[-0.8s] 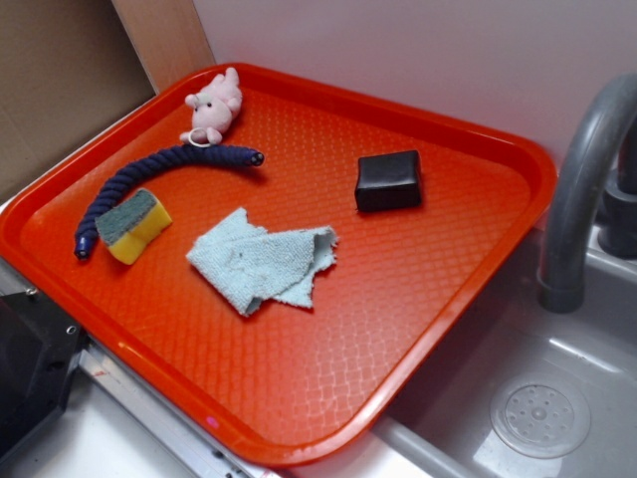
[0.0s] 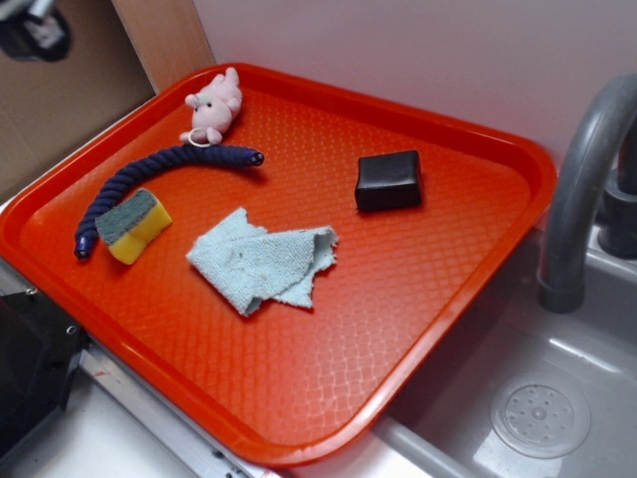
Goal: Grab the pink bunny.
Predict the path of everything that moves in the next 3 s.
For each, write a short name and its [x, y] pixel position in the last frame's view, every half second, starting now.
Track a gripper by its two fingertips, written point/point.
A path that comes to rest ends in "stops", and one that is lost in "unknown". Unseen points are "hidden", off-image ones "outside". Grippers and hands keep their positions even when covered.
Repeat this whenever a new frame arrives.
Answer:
pink plush bunny: [214, 108] [214, 108] [214, 108] [214, 108] [217, 108] [191, 70] [175, 48]
robot's right gripper: outside/[51, 36] [82, 59]/[151, 55] [156, 56]/[220, 53] [191, 84]/[251, 84] [201, 106]/[255, 108] [195, 102]/[241, 104] outside

